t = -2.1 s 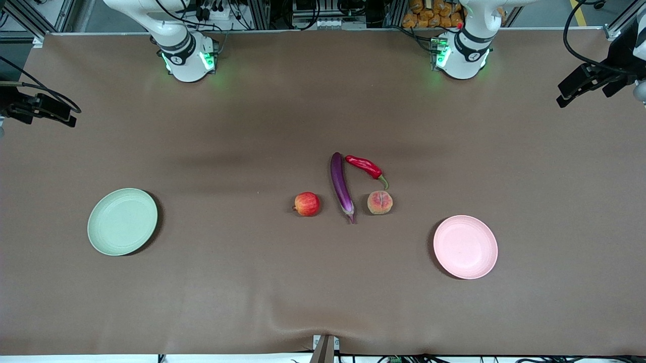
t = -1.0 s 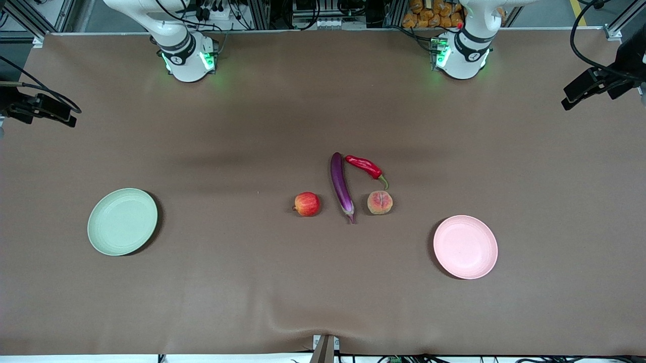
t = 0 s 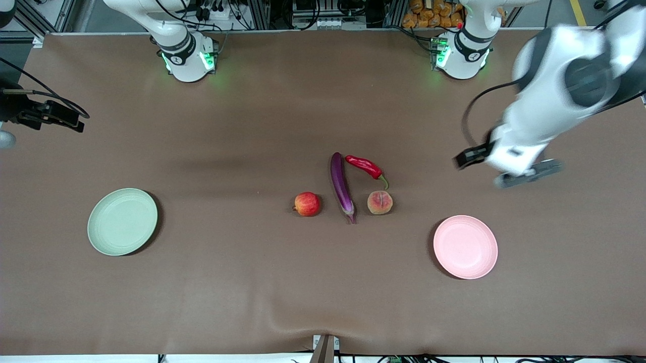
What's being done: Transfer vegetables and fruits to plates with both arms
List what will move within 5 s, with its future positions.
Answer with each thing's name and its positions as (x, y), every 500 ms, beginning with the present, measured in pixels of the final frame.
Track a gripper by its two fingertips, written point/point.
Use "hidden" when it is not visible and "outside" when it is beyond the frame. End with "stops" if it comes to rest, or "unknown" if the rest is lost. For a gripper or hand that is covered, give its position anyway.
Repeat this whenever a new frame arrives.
red chili pepper: (366, 168) (366, 168) (366, 168) (366, 168) (366, 168) (400, 174) (438, 180) (477, 200) (504, 221) (505, 230) (505, 237)
robot's left gripper: (461, 167)/(493, 156) (385, 178)/(406, 161) (362, 176)/(377, 157) (359, 177)/(371, 157) (363, 172)/(370, 162) (383, 170)/(389, 162) (432, 181)/(441, 174) (482, 205)/(492, 199) (502, 229)/(511, 224) (504, 238)/(513, 233) (503, 242)/(512, 237)
robot's right gripper: (43, 126)/(82, 129) (48, 132)/(87, 134) (51, 134)/(90, 136) (73, 148)/(110, 147) (110, 162)/(144, 165) (166, 178)/(198, 186) (235, 189)/(263, 200) (309, 195)/(339, 198) (357, 199)/(386, 189) (366, 208)/(392, 197) (366, 212)/(391, 200)

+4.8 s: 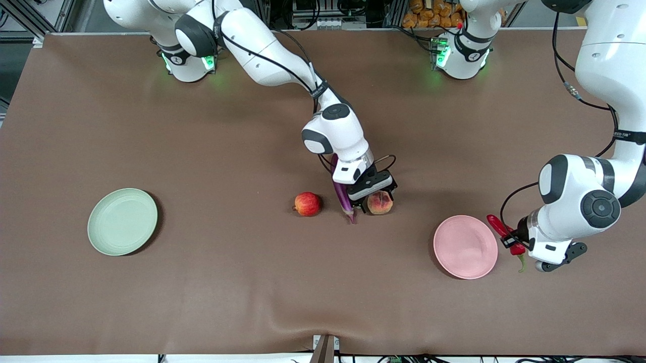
red chili pepper: (506, 237) (504, 239) (495, 243) (487, 246) (481, 246) (476, 246) stops
purple eggplant: (341, 187) (341, 187) (341, 187) (341, 187) (341, 187) (341, 187) (341, 187) (341, 187) (341, 187) (346, 191) (355, 198)
yellow-pink peach: (380, 203) (380, 203) (382, 201) (384, 201) (384, 204) (384, 207) (347, 212) (282, 220) (218, 228) (168, 223) (129, 211)
robot's left gripper: (504, 241)/(513, 236) (502, 242)/(511, 237) (495, 246)/(503, 241) (478, 249)/(486, 244) (470, 251)/(480, 244) (472, 259)/(494, 245) (435, 241)/(456, 222) (360, 207)/(379, 188) (333, 187)/(351, 168) (332, 187)/(350, 173) (337, 191)/(345, 185)
robot's right gripper: (366, 211)/(391, 200) (366, 214)/(391, 202) (370, 213)/(394, 201) (375, 204)/(399, 191) (377, 206)/(397, 195) (382, 208)/(405, 197) (347, 212)/(373, 205) (268, 223)/(296, 220) (204, 234)/(232, 232) (144, 223)/(169, 218) (110, 211)/(132, 203)

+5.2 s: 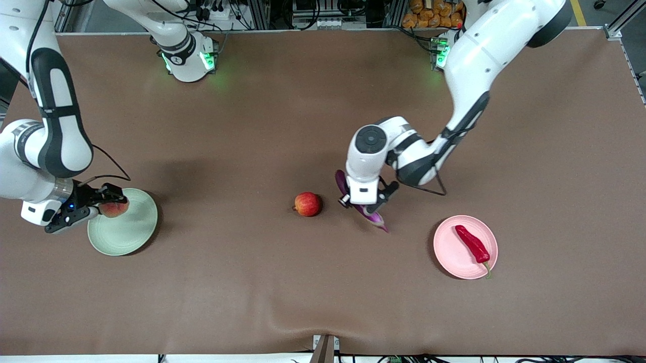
purple eggplant: (358, 201) (431, 237) (483, 257) (483, 261) (475, 262) (467, 263) (461, 262) stops
yellow-pink peach: (114, 206) (110, 204) (122, 204) (125, 207) stops
robot's left gripper: (349, 204)/(357, 196) (417, 235)/(427, 230) (471, 253)/(482, 251) (470, 256)/(482, 255) (455, 265)/(466, 264) (451, 265)/(461, 262) (450, 258)/(459, 255) (450, 259)/(464, 254) (468, 258)/(493, 250) (494, 238)/(524, 231) (527, 215)/(561, 208)
robot's right gripper: (103, 211)/(124, 201) (100, 211)/(119, 199) (102, 215)/(124, 201) (100, 222)/(121, 206) (141, 219)/(165, 209) (202, 212)/(230, 211) (247, 207)/(272, 216) (286, 200)/(308, 214) (299, 193)/(320, 206) (298, 195)/(320, 208) (299, 198)/(317, 210)

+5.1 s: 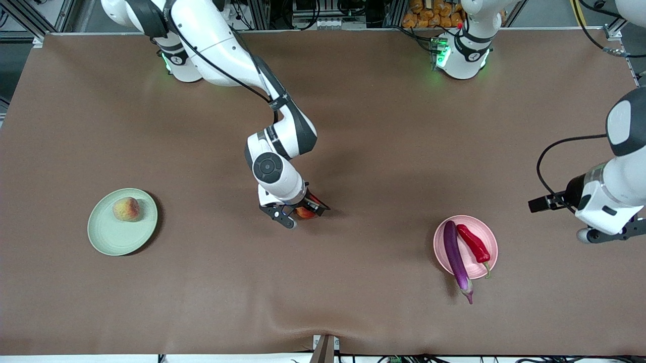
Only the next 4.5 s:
red pomegranate: (307, 207) (266, 213) (190, 219) (132, 221) (129, 224) (134, 220) (138, 224) stops
robot's left gripper: (532, 209)/(567, 202) (539, 181)/(578, 173) (534, 161)/(574, 153) (527, 155)/(566, 149) (527, 153)/(567, 147) (525, 152)/(565, 145) (527, 132)/(567, 123) (542, 128)/(583, 119) (542, 129)/(581, 120) (552, 125)/(591, 115)
robot's right gripper: (299, 199)/(317, 211) (256, 207)/(278, 216) (169, 219)/(191, 221) (123, 224)/(143, 217) (117, 229)/(138, 219) (120, 227)/(142, 216) (117, 219)/(139, 210) (111, 202)/(137, 196) (77, 171)/(110, 167) (40, 124)/(79, 124)

